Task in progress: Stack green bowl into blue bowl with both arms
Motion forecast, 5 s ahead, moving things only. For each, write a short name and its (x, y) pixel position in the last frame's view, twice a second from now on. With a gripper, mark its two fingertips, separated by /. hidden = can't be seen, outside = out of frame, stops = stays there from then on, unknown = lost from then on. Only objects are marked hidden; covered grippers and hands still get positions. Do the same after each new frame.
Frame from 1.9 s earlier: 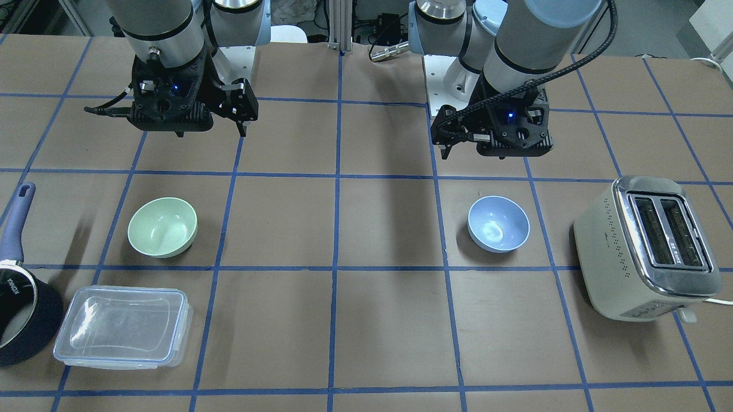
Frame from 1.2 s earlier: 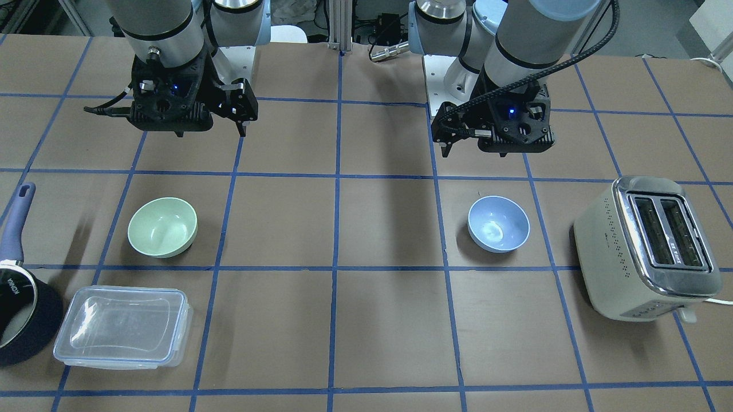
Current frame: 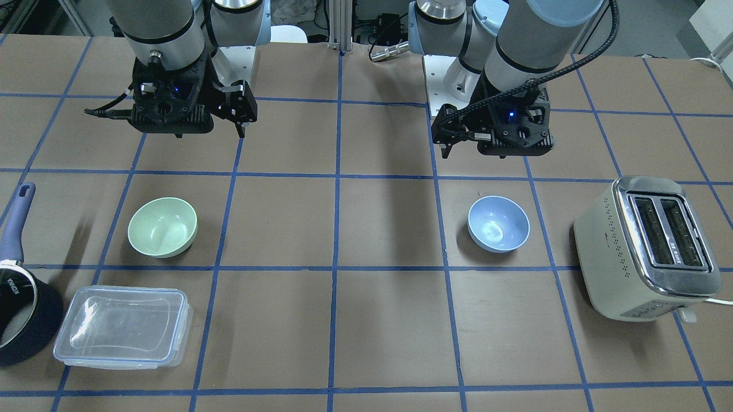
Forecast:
robot's left gripper: (498, 154)/(446, 155) (501, 157)/(450, 157) (516, 178)/(469, 180) (531, 196)/(487, 197) (537, 206)/(495, 205) (539, 216)/(499, 215) (540, 222)/(500, 223) (517, 226)/(478, 231) (503, 231)/(465, 236) (492, 231)/(456, 236) (478, 233)/(468, 234)

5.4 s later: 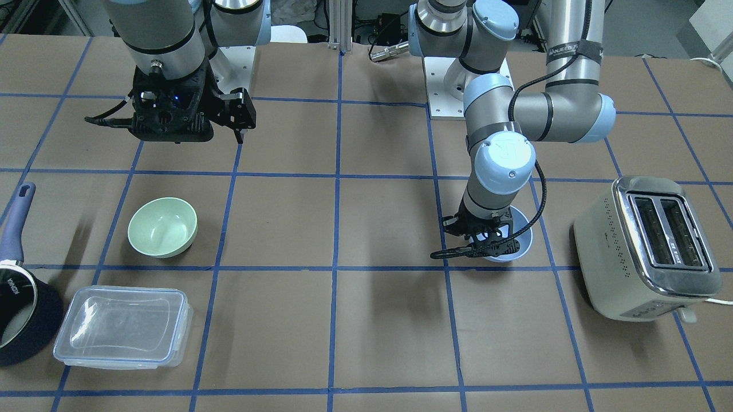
blue bowl: (502, 233) (439, 229) (394, 233) (359, 236) (352, 240) (346, 243) stops
robot's left gripper: (469, 234)/(467, 235) (409, 232)/(407, 232) (354, 231)/(352, 232) (328, 242)/(326, 242) (322, 247)/(315, 248) (343, 239)/(304, 244) (400, 229)/(353, 233) (470, 228)/(422, 230) (507, 231)/(460, 231) stops
robot's right gripper: (239, 140)/(182, 139) (224, 140)/(165, 139) (180, 140)/(118, 140) (169, 140)/(106, 141) (168, 140)/(105, 141) (171, 141)/(108, 141) (178, 153)/(117, 154) (195, 182)/(141, 178) (206, 202)/(159, 197) (209, 220)/(165, 214) (199, 222)/(170, 218)

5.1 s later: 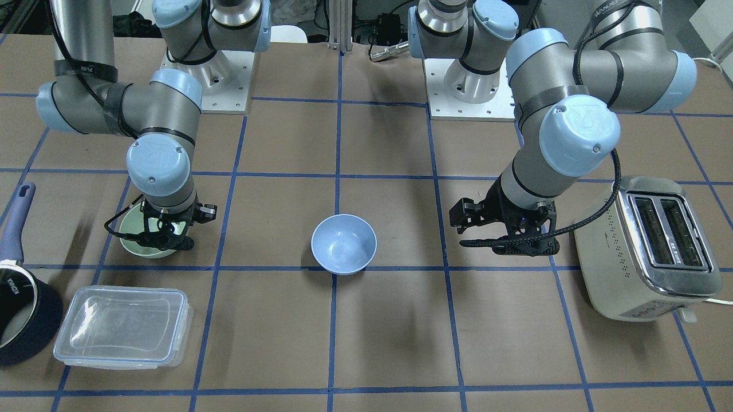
green bowl: (153, 228) (142, 226) (152, 223) (204, 219) (258, 218) (313, 218) (332, 225) (337, 232) (341, 238) stops
robot's left gripper: (507, 229)/(461, 229) (511, 228)/(464, 228) (514, 223)/(467, 223) (522, 221)/(474, 221) (522, 220)/(474, 221) (520, 217)/(472, 219) (520, 217)/(472, 218) (519, 217)/(472, 218) (520, 217)/(472, 218) (520, 215)/(471, 219) (482, 192)/(432, 194)
robot's right gripper: (193, 221)/(176, 219) (177, 221)/(175, 221) (193, 219)/(191, 219) (270, 215)/(268, 215) (330, 215)/(328, 215) (361, 213)/(359, 213) (370, 230)/(368, 229) (374, 231)/(371, 231) (384, 229)/(354, 227) (360, 214)/(310, 211) (290, 196)/(233, 198)

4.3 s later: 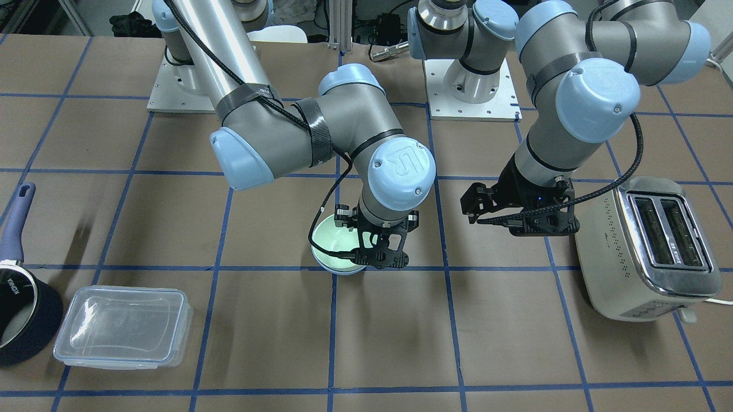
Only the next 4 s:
robot's left gripper: (521, 218)/(473, 220) (501, 202)/(451, 206) (470, 166)/(419, 163) (477, 139)/(425, 132) (490, 145)/(438, 138) (491, 147)/(439, 140) (490, 146)/(438, 140) (486, 146)/(434, 139) (483, 145)/(431, 142)
robot's right gripper: (380, 221)/(333, 217) (316, 202)/(261, 202) (270, 193)/(212, 195) (254, 171)/(197, 172) (233, 153)/(174, 154) (232, 137)/(174, 134) (233, 130)/(177, 127) (230, 123)/(173, 120) (229, 125)/(172, 121)

